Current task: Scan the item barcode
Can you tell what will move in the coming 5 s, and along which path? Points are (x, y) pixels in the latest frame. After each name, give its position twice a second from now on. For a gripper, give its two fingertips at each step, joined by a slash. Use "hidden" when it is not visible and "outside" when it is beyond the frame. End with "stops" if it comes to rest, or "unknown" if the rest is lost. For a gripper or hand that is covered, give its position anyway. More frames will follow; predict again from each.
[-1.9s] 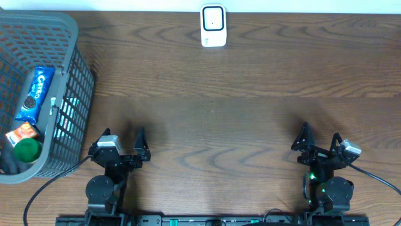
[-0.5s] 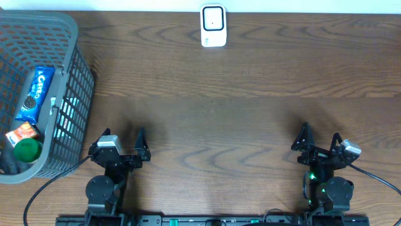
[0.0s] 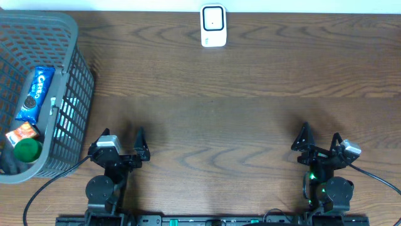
left gripper: (107, 129)/(141, 127) (107, 128)/(141, 127) (107, 129)/(142, 128) (110, 126)/(147, 127) (105, 122)/(148, 125) (65, 96)/(116, 103) (10, 80)/(45, 90) (0, 111)/(15, 108) (2, 130)/(23, 118) (13, 138)/(36, 126) (14, 145)/(39, 135)

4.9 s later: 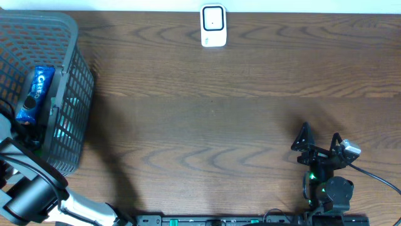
green-lidded white jar: (28, 151) hidden (26, 55) (111, 81) (202, 108) stops
teal wipes packet: (63, 117) (63, 117) (63, 117) (63, 117) (63, 117) (63, 117) hidden hidden (63, 117) (62, 117) (39, 91)
left gripper: (16, 148)/(41, 137) (3, 128)/(21, 121) (6, 71)/(44, 66) (94, 86)/(128, 80) (188, 112)/(213, 105) (178, 108)/(215, 101) (101, 27)/(140, 47) (60, 62)/(89, 74) (32, 95)/(52, 99) (39, 109)/(53, 109) (22, 87)/(37, 91)

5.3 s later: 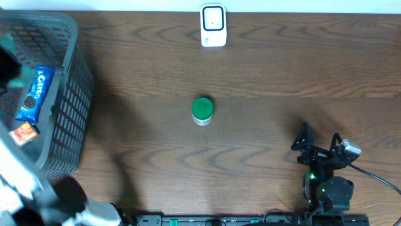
teal wipes packet: (14, 62) (142, 75) (164, 101) (161, 109) (158, 110) stops
left gripper: (0, 60)/(19, 70) (128, 75)/(148, 77) (155, 102)/(176, 101) (148, 100)/(170, 98) (143, 95)/(166, 93) (147, 112)/(172, 105) (133, 104)/(162, 100) (64, 62)/(106, 73) (33, 87)/(67, 95) (16, 125)/(39, 125) (16, 135)/(39, 128)

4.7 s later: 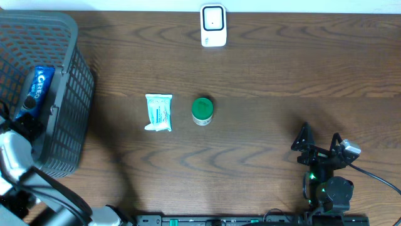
small orange packet: hidden hidden hidden hidden (36, 60) (120, 78) (183, 98) (185, 107) stops
left gripper: (16, 133)/(39, 128) (17, 136)/(39, 129) (16, 138)/(36, 130) (3, 128)/(21, 122) (18, 79)/(48, 73) (108, 83)/(132, 81) (173, 98)/(192, 98) (146, 79)/(174, 82) (63, 52)/(97, 56) (11, 75)/(36, 74) (24, 85)/(46, 87)

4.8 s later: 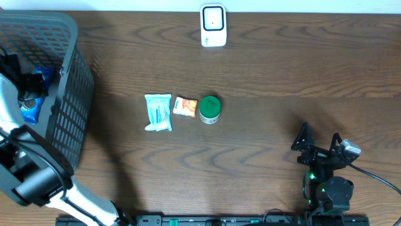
blue Oreo pack: (36, 94) (37, 94) (50, 90) (111, 70) (172, 50) (226, 73) (256, 106) (255, 108) (255, 110) (251, 107) (251, 107)
left gripper: (23, 85)/(45, 87) (27, 85)/(47, 88) (42, 81)/(59, 87) (103, 62)/(114, 74) (164, 44)/(169, 62) (221, 66)/(225, 83) (254, 96)/(259, 112) (254, 98)/(260, 114) (254, 100)/(261, 117) (253, 98)/(259, 118) (256, 88)/(263, 108)

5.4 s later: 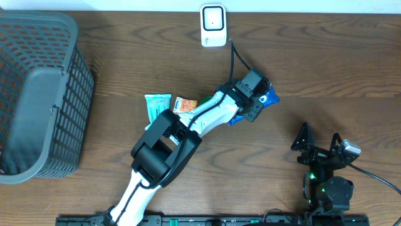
left gripper: (252, 95)/(258, 116) (249, 72)/(266, 89) (103, 9)/(150, 25) (42, 31)/(105, 36) (7, 82)/(69, 79) (0, 157)/(42, 150) (0, 194)/(43, 188) (0, 191)/(60, 181) (0, 190)/(60, 178) stops
right gripper: (306, 122)/(337, 133) (306, 122)/(337, 133) (306, 121)/(336, 132) (287, 113)/(322, 121) (260, 100)/(300, 105) (221, 92)/(261, 95) (205, 91)/(243, 95) (193, 97)/(232, 100) (194, 103)/(226, 105) (198, 107)/(223, 107) (198, 107)/(222, 107)

